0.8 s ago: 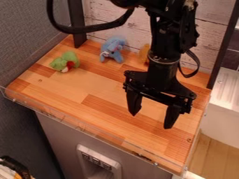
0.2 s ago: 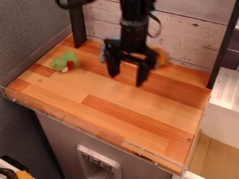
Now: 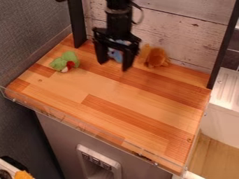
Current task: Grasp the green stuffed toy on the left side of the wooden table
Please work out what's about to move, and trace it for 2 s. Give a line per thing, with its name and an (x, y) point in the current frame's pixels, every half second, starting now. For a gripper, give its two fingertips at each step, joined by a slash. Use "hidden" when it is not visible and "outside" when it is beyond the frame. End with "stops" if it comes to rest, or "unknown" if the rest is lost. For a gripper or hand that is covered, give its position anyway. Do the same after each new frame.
green stuffed toy: (65, 62) (65, 62) (65, 62) (62, 63) (60, 65)
black robot gripper: (102, 64)/(124, 71) (71, 49)/(91, 55) (60, 48)/(78, 52) (57, 53)/(74, 57) (59, 57)/(72, 60)

